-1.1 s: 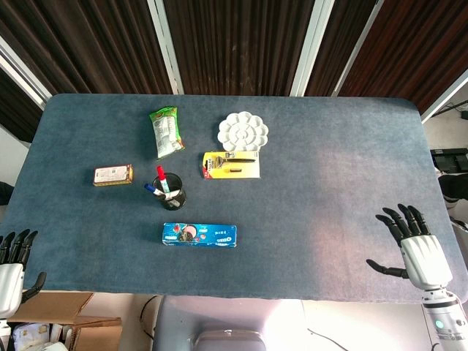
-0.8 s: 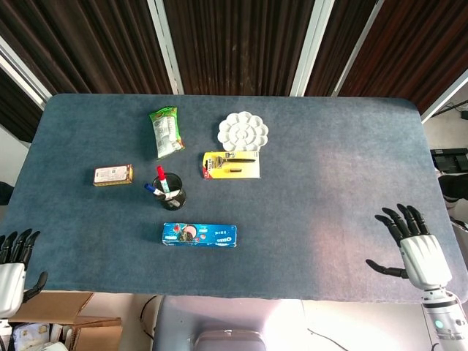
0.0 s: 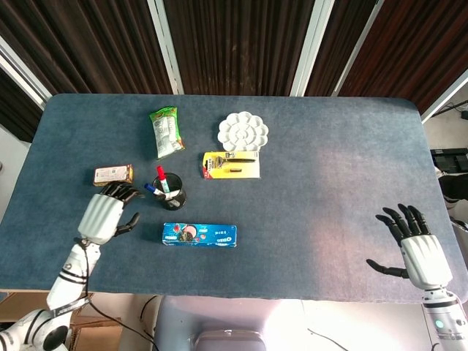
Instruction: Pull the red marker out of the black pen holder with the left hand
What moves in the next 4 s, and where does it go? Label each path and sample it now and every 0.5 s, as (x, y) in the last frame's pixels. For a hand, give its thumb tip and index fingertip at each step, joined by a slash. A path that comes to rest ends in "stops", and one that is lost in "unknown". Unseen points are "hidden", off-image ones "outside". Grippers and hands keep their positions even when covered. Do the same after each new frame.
white marker with black cap: (167, 195) (167, 195) (167, 195) (167, 196) (165, 198) (166, 202) (197, 209) (204, 207) (197, 208)
left robot hand: (138, 214)/(143, 195) (164, 203)/(167, 186) (161, 203)/(165, 189) (160, 200)/(162, 191) (160, 201)/(159, 193) (154, 208)/(150, 198) (188, 213)/(188, 203) (184, 210)/(185, 190) (154, 211)/(155, 175)

